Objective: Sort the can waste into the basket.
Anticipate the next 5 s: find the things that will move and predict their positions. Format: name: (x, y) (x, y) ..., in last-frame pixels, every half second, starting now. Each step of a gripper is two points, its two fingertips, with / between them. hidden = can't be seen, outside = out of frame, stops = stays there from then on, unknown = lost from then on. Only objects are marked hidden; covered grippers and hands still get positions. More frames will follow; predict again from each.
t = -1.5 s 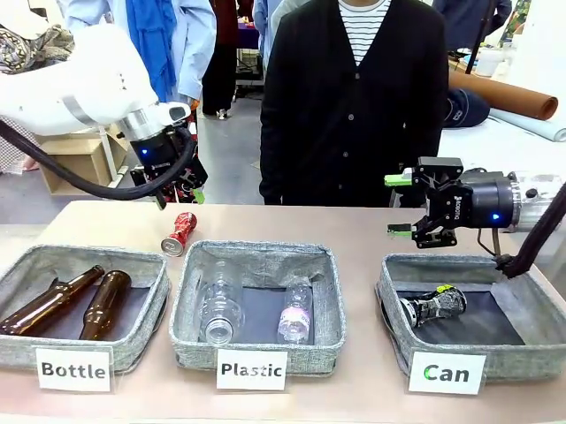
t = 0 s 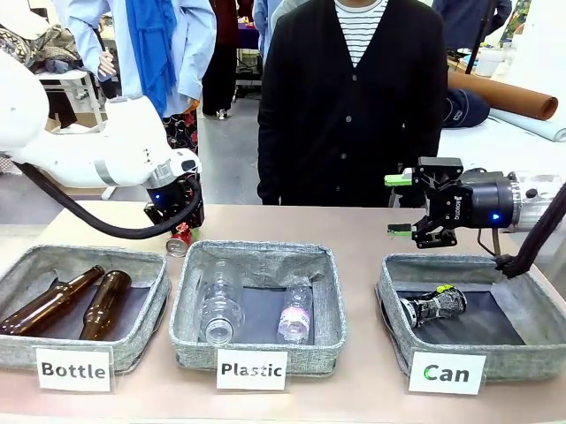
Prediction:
crushed red can: (180, 235) (162, 226) (144, 216) (135, 212) (163, 228) (319, 242) (433, 242) (435, 232) (442, 281) (456, 304) (470, 320)
robot's left gripper: (192, 240)/(179, 240) (188, 242)/(180, 241) (177, 215)/(168, 215) (123, 246)/(115, 243) (128, 246)/(120, 243) (346, 258)/(341, 247) (458, 253)/(451, 242) (441, 248)/(433, 239) (453, 250)/(435, 232) (460, 250)/(428, 220) (361, 198)/(327, 183)
robot's right gripper: (384, 229)/(383, 182) (384, 229)/(383, 182) (384, 229)/(383, 182) (385, 229)/(383, 182) (387, 231)/(384, 185) (556, 234)/(528, 192) outside outside outside outside outside

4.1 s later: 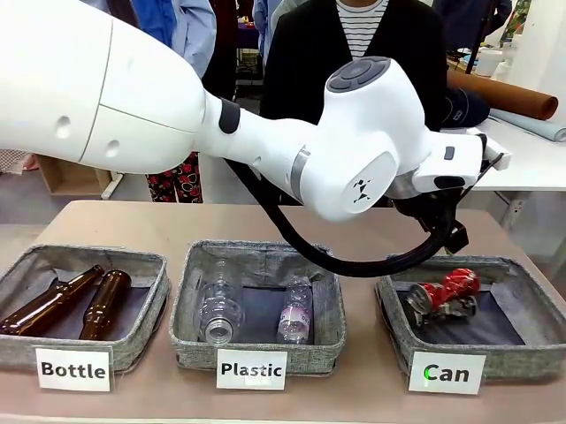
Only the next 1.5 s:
crushed red can: (444, 291) (458, 307) (473, 324) (487, 340)
robot's left gripper: (455, 252)/(433, 231) (454, 243)/(421, 214) (325, 179)/(290, 172) (87, 179)/(66, 208)
robot's right gripper: outside outside outside (425, 229)/(407, 180)

